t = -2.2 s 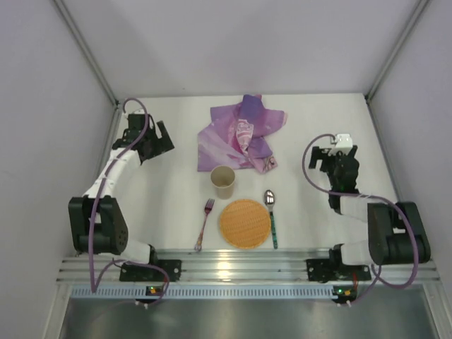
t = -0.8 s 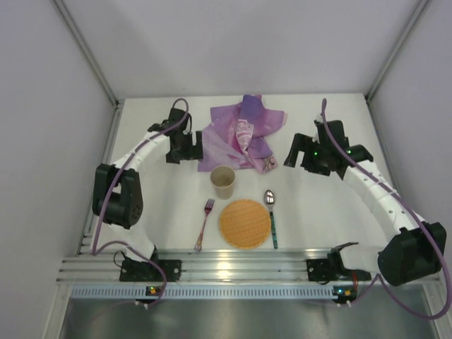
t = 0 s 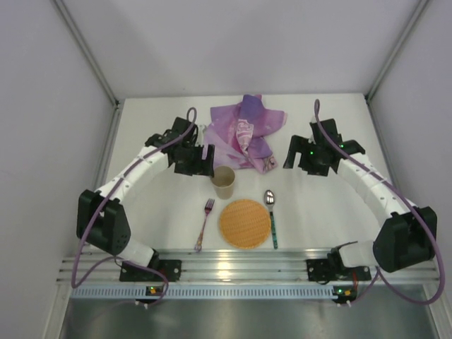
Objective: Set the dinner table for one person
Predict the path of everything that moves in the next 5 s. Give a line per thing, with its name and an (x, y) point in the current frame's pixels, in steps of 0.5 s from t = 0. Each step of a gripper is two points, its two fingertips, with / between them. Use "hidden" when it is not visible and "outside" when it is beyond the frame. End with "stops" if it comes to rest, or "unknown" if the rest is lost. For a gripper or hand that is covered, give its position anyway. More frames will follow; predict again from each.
beige cup: (223, 182) (202, 175) (175, 163) (157, 164) (162, 167) stops
round woven orange plate: (245, 223) (245, 223) (245, 223) (245, 223) (247, 223) (264, 218) (289, 211) stops
green-handled spoon: (272, 218) (272, 218) (272, 218) (272, 218) (273, 218) (289, 214) (313, 206) stops
robot's left gripper: (193, 174)/(213, 176) (209, 175)/(210, 175) (162, 162)/(163, 162) (133, 169)/(157, 163) (129, 165)/(153, 159) (124, 160)/(149, 152) (128, 160)/(153, 152) (181, 157)/(206, 153) (196, 166)/(217, 161) (193, 171)/(210, 167) (200, 175)/(209, 173)
robot's right gripper: (284, 166)/(307, 172) (258, 195)/(279, 192) (249, 193)/(269, 186) (244, 208)/(258, 201) (259, 225)/(259, 224) (271, 213)/(271, 213) (321, 193)/(321, 193) (276, 149)/(303, 149) (257, 151)/(277, 155) (253, 141)/(270, 144) (259, 149)/(266, 150)

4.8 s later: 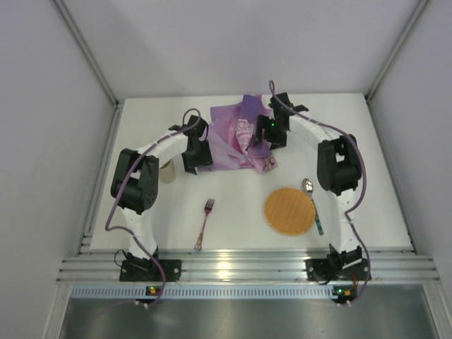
purple printed placemat: (239, 136) (241, 136) (250, 136) (279, 142) (288, 144) stops
robot's left gripper: (197, 174)/(210, 170) (206, 172)/(206, 172) (203, 169)/(203, 169) (199, 168)/(199, 168) (191, 168)/(197, 166) (216, 118)/(223, 116) (236, 118)/(240, 116) (227, 119)/(232, 115) (210, 114)/(219, 110) (235, 122)/(244, 115) (235, 121)/(235, 121)
robot's right gripper: (254, 145)/(270, 149) (263, 151)/(265, 151) (291, 135)/(292, 135) (353, 170)/(353, 170) (343, 157)/(364, 168) (301, 151)/(325, 158) (300, 173)/(325, 179) (297, 167)/(322, 173) (294, 166)/(318, 172) (294, 167)/(318, 173) (299, 170)/(325, 177)

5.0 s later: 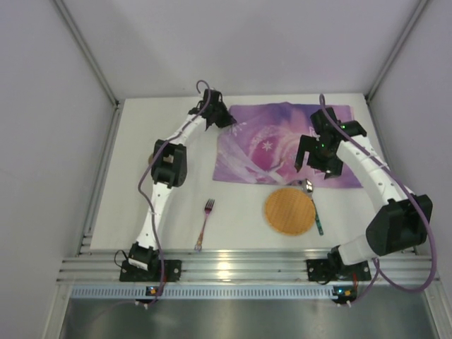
purple printed placemat: (287, 145) (266, 138) (263, 139) (263, 139) (262, 141) (260, 144) (256, 150) (252, 157) (259, 156) stops
beige cup: (162, 167) (162, 167) (162, 167) (162, 167) (149, 171) (141, 174) stops
green-handled spoon: (314, 206) (314, 206) (314, 206) (314, 206) (314, 206) (313, 207) (313, 211) (313, 215) (315, 218) stops
robot's left gripper: (235, 122)/(235, 122) (196, 105)/(213, 98) (203, 128)/(223, 121) (205, 158)/(222, 151) (172, 173)/(190, 168) (179, 149)/(197, 143) (209, 155)/(224, 148) (207, 158)/(221, 152) (193, 171)/(209, 165) (205, 156)/(222, 151) (201, 167)/(217, 162)
robot's right gripper: (299, 170)/(325, 177) (295, 169)/(319, 175) (287, 160)/(310, 165) (285, 156)/(303, 163) (286, 161)/(305, 169) (283, 158)/(297, 163) (272, 162)/(272, 162) (264, 186)/(264, 186) (254, 159)/(276, 163) (268, 171)/(291, 174) (277, 164)/(301, 168)

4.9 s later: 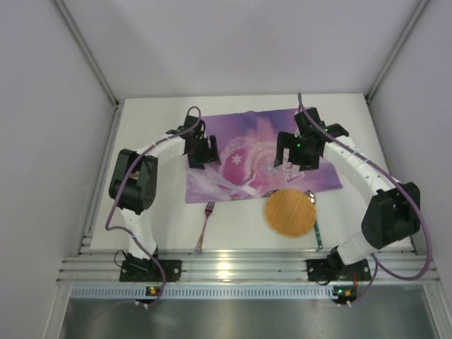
purple printed placemat: (258, 156) (246, 155) stops
round woven orange plate: (290, 213) (290, 213) (290, 213) (290, 213) (290, 213) (292, 213) (289, 191) (262, 168) (242, 154) stops
robot's left gripper: (204, 168)/(220, 163) (185, 160)/(201, 156) (216, 158)/(236, 157) (243, 205)/(258, 203) (261, 210)/(274, 208) (272, 210)/(272, 210) (270, 189)/(271, 189) (224, 148)/(224, 148) (225, 157)/(227, 156) (197, 156)/(217, 150) (129, 170)/(148, 158)
robot's right gripper: (276, 165)/(300, 169) (280, 164)/(304, 168) (282, 163)/(306, 167) (286, 166)/(311, 170) (291, 169)/(316, 173) (292, 170)/(318, 174) (293, 172)/(318, 177) (289, 167)/(314, 173) (288, 169)/(312, 175) (286, 167)/(310, 173) (282, 168)/(306, 173)

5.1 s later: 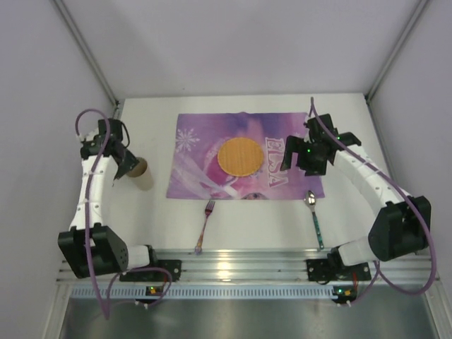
beige cup: (141, 174) (141, 170) (142, 167) (144, 164) (168, 149) (241, 145) (243, 149) (247, 150) (254, 150) (269, 139) (283, 127)
robot's left gripper: (113, 184)/(130, 170) (122, 192)/(136, 178) (125, 180)/(137, 167) (131, 175)/(137, 169) (151, 147)/(152, 146) (234, 145)/(236, 145) (231, 146)/(233, 146) (236, 148)/(237, 148) (231, 148)/(248, 150) (207, 128)/(232, 127) (194, 193)/(217, 193)
robot's right gripper: (282, 169)/(305, 174) (280, 175)/(303, 179) (281, 178)/(304, 182) (280, 177)/(303, 181) (270, 145)/(293, 149) (227, 139)/(244, 139) (239, 137)/(257, 137) (247, 147)/(265, 146) (260, 146)/(261, 146) (290, 131)/(291, 131) (295, 126)/(296, 126)

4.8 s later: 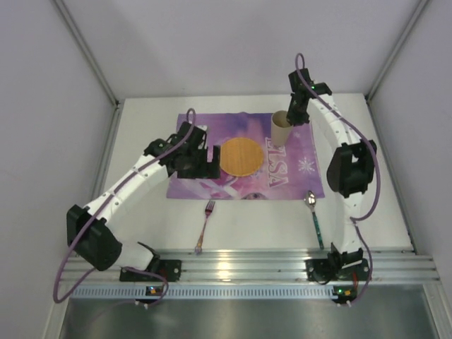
beige cup: (281, 129) (285, 124) (288, 121) stops
pink metallic fork: (204, 226) (204, 226) (204, 226) (204, 226) (207, 227) (208, 190) (200, 168) (196, 161) (189, 158) stops
robot's left gripper: (196, 178)/(220, 178) (194, 206)/(216, 206) (195, 220)/(215, 219) (199, 218)/(213, 218) (209, 221)/(209, 221) (212, 172)/(213, 172) (193, 160)/(193, 160) (199, 156)/(199, 156) (186, 155)/(205, 155) (180, 149)/(201, 147) (181, 155)/(202, 153)
robot's right gripper: (293, 124)/(294, 124) (300, 118)/(301, 118) (293, 117)/(307, 121) (294, 107)/(310, 112) (309, 109)/(327, 117) (314, 144)/(333, 151) (314, 145)/(333, 152) (313, 154)/(331, 161) (313, 170)/(332, 176) (303, 203)/(317, 207) (308, 220)/(319, 223)

